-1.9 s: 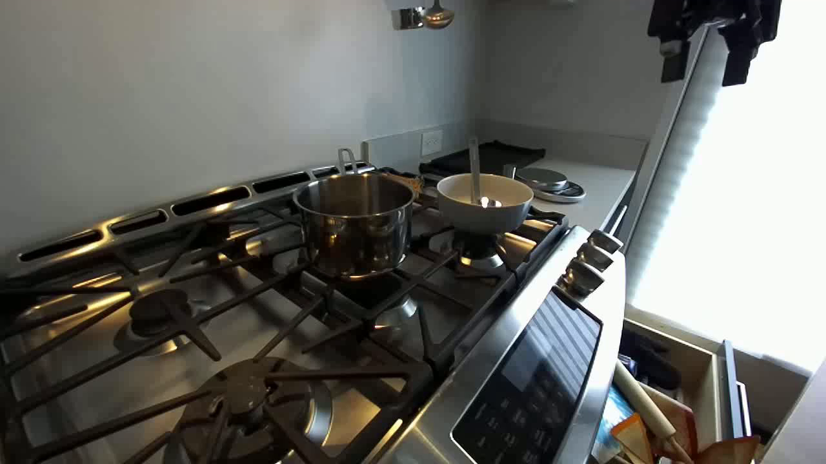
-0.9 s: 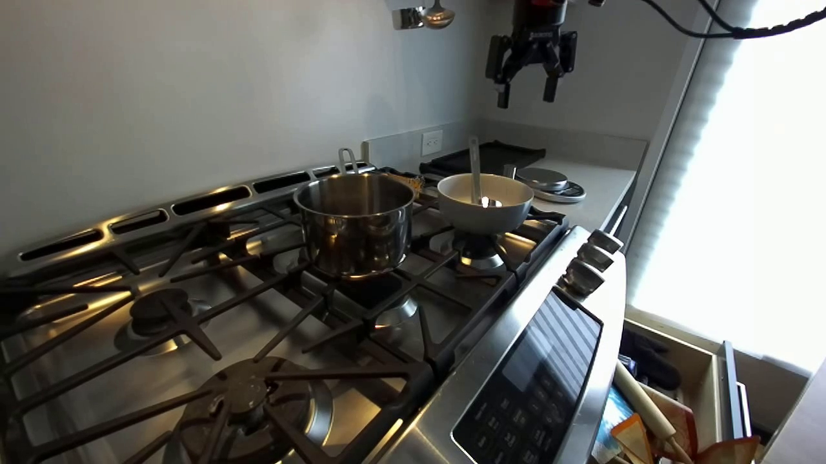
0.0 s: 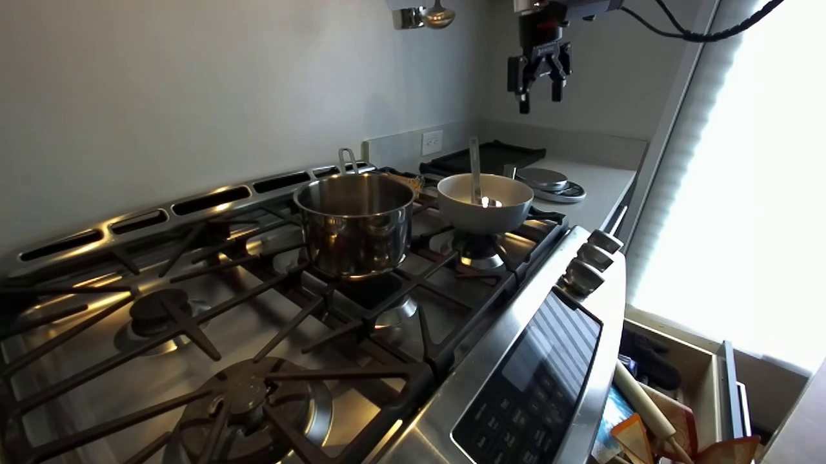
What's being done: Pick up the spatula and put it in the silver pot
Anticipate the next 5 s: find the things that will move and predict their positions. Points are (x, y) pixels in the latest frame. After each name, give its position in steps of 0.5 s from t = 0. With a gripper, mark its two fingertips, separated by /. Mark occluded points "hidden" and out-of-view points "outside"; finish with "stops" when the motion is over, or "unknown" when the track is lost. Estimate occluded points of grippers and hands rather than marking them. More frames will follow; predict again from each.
gripper: (555, 100)/(525, 113) (570, 122)/(549, 140) (568, 131)/(550, 146) (564, 156)/(559, 164) (549, 157)/(548, 162) (503, 165)/(496, 166) (483, 166)/(476, 170) (466, 174)/(459, 180) (466, 164)/(458, 170) (466, 182)/(460, 188) (467, 181)/(459, 187)

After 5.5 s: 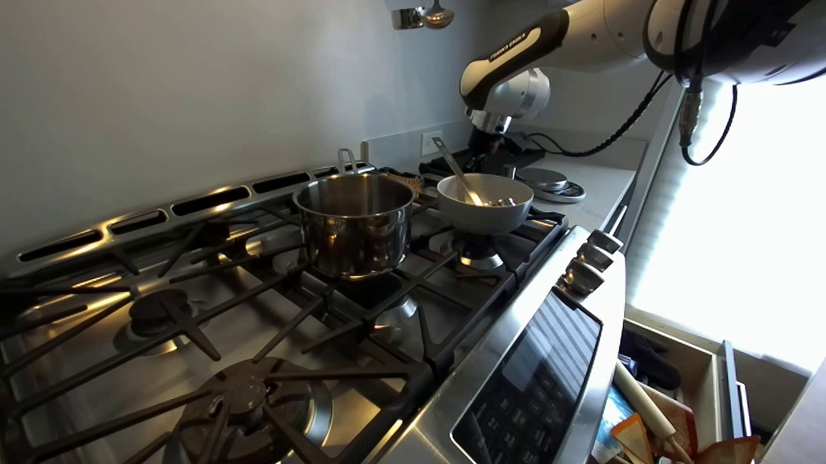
yellow spatula with wooden handle: hidden hidden hidden (570, 130) (623, 97) (599, 57) (594, 59) (560, 50) (498, 62) (473, 64) (410, 67)
gripper: (466, 193)/(464, 195) (468, 174)/(466, 176) (499, 152)/(498, 153) (561, 137)/(562, 136) (620, 104)/(627, 100) (584, 61)/(593, 55) (583, 68)/(592, 62) (552, 61)/(560, 57) (501, 68)/(510, 66) (482, 85)/(491, 84) (435, 87)/(443, 86)

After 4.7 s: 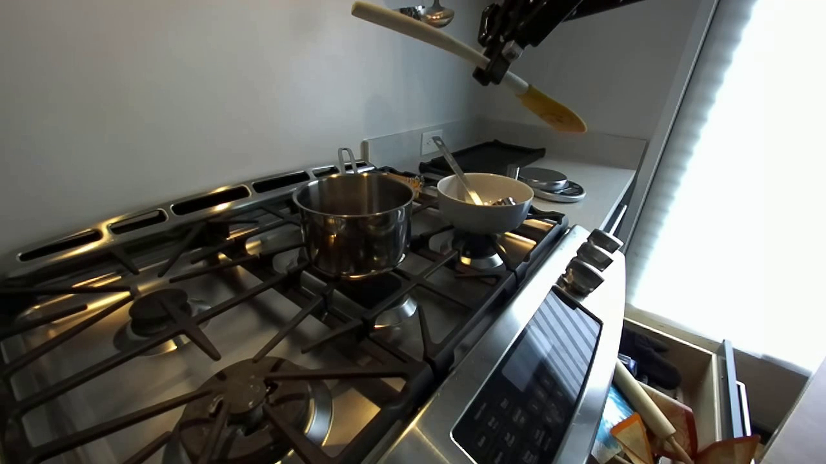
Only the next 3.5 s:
yellow spatula with wooden handle: (474, 62) (355, 72) (254, 84) (258, 114) (262, 144) (277, 163) (283, 175) (283, 183)
gripper: (482, 86)/(491, 85) (368, 85)/(373, 85) (270, 116)/(270, 118) (254, 132)/(253, 134) (265, 159)/(264, 162) (279, 175)/(276, 178) (287, 177)/(283, 182) (301, 124)/(302, 133)

